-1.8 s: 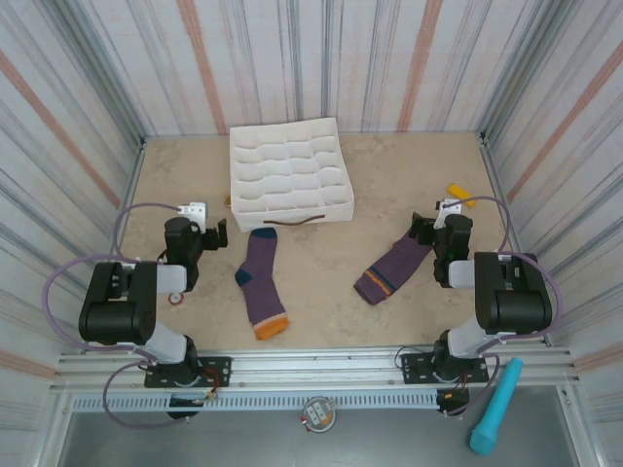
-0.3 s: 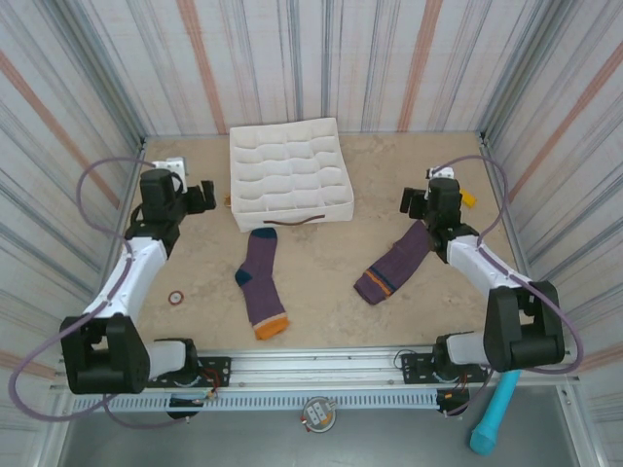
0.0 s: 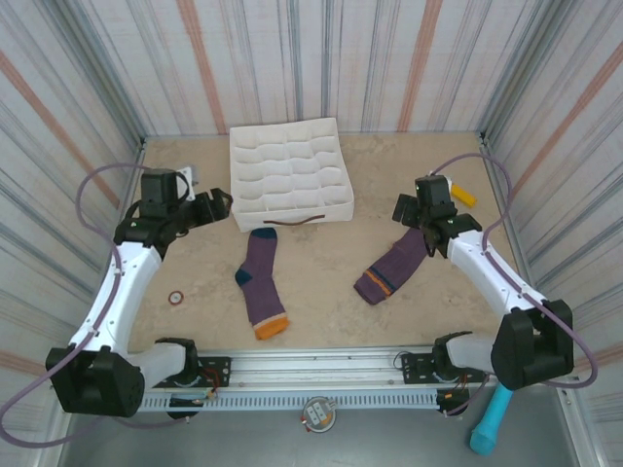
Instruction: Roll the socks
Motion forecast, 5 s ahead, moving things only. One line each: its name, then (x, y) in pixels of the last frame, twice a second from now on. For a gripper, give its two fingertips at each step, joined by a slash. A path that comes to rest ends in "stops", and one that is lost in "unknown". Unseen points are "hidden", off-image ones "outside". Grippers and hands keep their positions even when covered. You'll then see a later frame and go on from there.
purple sock with striped cuff: (395, 264) (395, 264) (395, 264) (395, 264) (395, 264) (395, 264) (389, 260) (383, 258) (378, 262) stops
robot's left gripper: (202, 209)/(231, 199) (276, 251)/(295, 240) (320, 274)/(333, 266) (339, 291)/(352, 282) (349, 292)/(362, 282) (355, 289)/(364, 282) (356, 279)/(357, 278) (336, 275)/(337, 274) (328, 285)/(329, 285) stops
robot's right gripper: (401, 204)/(436, 214) (386, 233)/(421, 244) (382, 241)/(416, 253) (385, 245)/(418, 258) (387, 246)/(420, 260) (390, 250)/(423, 265) (378, 268)/(409, 275) (355, 287)/(378, 281) (336, 305)/(353, 295) (331, 307)/(347, 296) (337, 301)/(340, 298)

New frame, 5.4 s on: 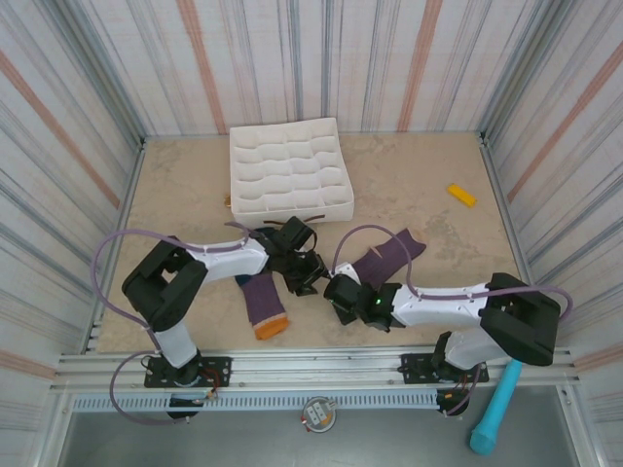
robot's left gripper: (318, 291)/(332, 279) (317, 282)/(332, 270) (311, 280)/(323, 272) (316, 281)/(327, 274) (317, 280)/(331, 273) (327, 285)/(336, 281) (334, 288)/(343, 284) (338, 286)/(344, 283) (340, 286)/(341, 285) (336, 285)/(337, 284) (331, 284)/(332, 284)
robot's right gripper: (344, 298)/(345, 297) (345, 299)/(346, 298) (342, 300)/(343, 300) (338, 299)/(338, 299) (348, 296)/(349, 296) (348, 296)/(349, 296) (347, 295)/(347, 296) (347, 294)/(347, 295) (352, 290)/(361, 296) (356, 287)/(374, 290) (346, 300)/(366, 290)

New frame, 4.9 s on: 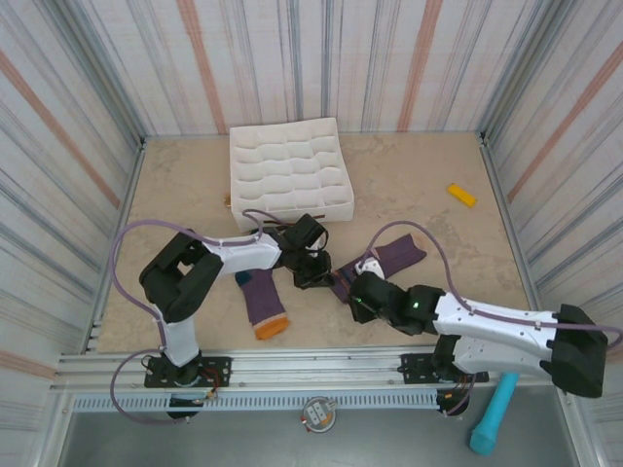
robot's left gripper: (331, 285)/(333, 284) (332, 287)/(333, 287) (330, 287)/(332, 286) (330, 288)/(333, 286) (319, 282)/(341, 270) (315, 277)/(336, 265) (315, 280)/(332, 270) (321, 285)/(334, 278) (326, 289)/(338, 285) stops
robot's right gripper: (350, 300)/(370, 292) (328, 301)/(345, 287) (330, 305)/(345, 290) (339, 297)/(340, 295) (341, 296)/(342, 295) (338, 292)/(339, 292) (335, 295)/(336, 295) (343, 297)/(344, 297) stops

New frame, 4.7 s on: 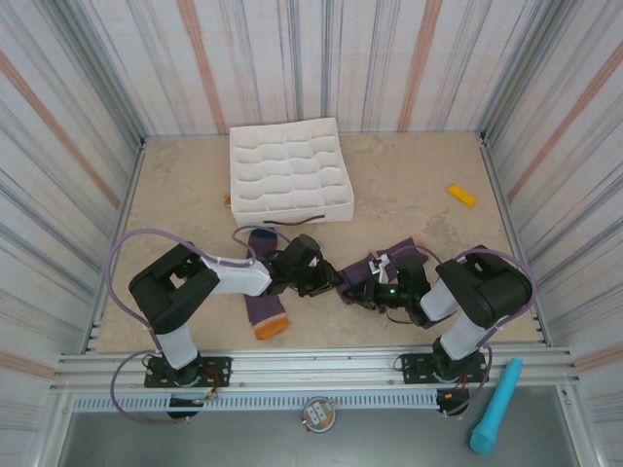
purple sock with striped cuff: (383, 269) (383, 269) (383, 269) (384, 269) (376, 270) (368, 270) (368, 271) (368, 271) (369, 271) (372, 271) (375, 269)
robot's left gripper: (333, 286)/(343, 282) (328, 286)/(336, 282) (333, 283)/(340, 280) (337, 284)/(342, 282) (334, 285)/(336, 285) (322, 287)/(324, 286) (323, 288)/(325, 287) (325, 289)/(327, 288) (325, 289)/(326, 288) (322, 290)/(329, 286) (315, 283)/(336, 270)
robot's right gripper: (344, 295)/(345, 295) (344, 294)/(345, 295) (345, 294)/(345, 295) (345, 294)/(345, 294) (346, 289)/(350, 293) (353, 298)/(372, 297) (331, 308)/(351, 293) (324, 306)/(339, 291) (329, 306)/(338, 296) (334, 301)/(335, 300) (340, 300)/(341, 300)

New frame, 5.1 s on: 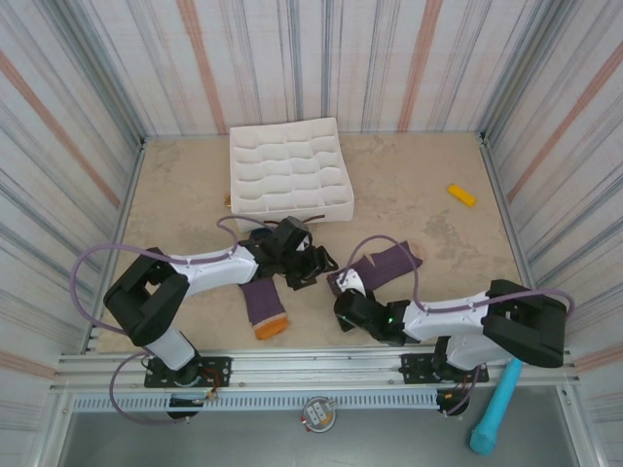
robot's left gripper: (316, 280)/(336, 267) (317, 280)/(334, 269) (324, 284)/(340, 276) (330, 286)/(344, 280) (336, 283)/(347, 278) (341, 280)/(344, 278) (336, 277)/(337, 276) (329, 279)/(330, 279) stops
robot's right gripper: (341, 300)/(342, 299) (348, 298)/(349, 298) (360, 295)/(361, 295) (354, 293)/(355, 293) (353, 292)/(353, 292) (353, 291)/(353, 292) (345, 283)/(355, 289) (339, 294)/(357, 287) (327, 298)/(342, 284) (328, 302)/(340, 287) (333, 296)/(337, 292)

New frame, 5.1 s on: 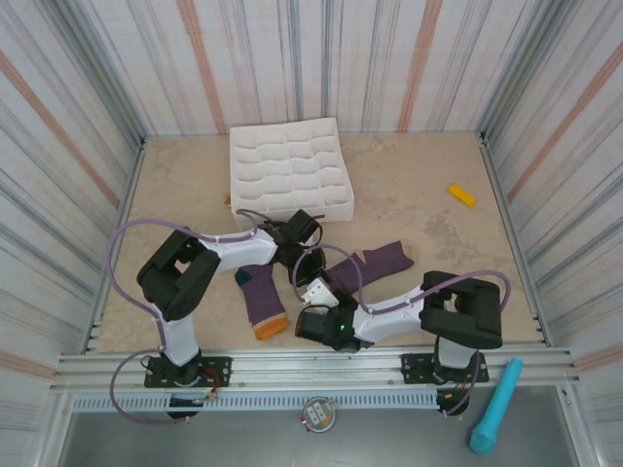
robot's left gripper: (326, 281)/(327, 281) (317, 282)/(334, 273) (310, 275)/(328, 264) (314, 268)/(330, 257) (320, 273)/(334, 264) (322, 282)/(335, 276) (331, 277)/(343, 272) (336, 275)/(337, 274) (324, 278)/(326, 277) stops
robot's right gripper: (335, 295)/(337, 293) (336, 291)/(337, 291) (335, 289)/(336, 288) (338, 289)/(339, 289) (343, 286)/(344, 287) (345, 285)/(346, 286) (346, 284)/(346, 285) (346, 284)/(347, 285) (336, 272)/(352, 274) (332, 299)/(350, 285) (324, 299)/(338, 284)

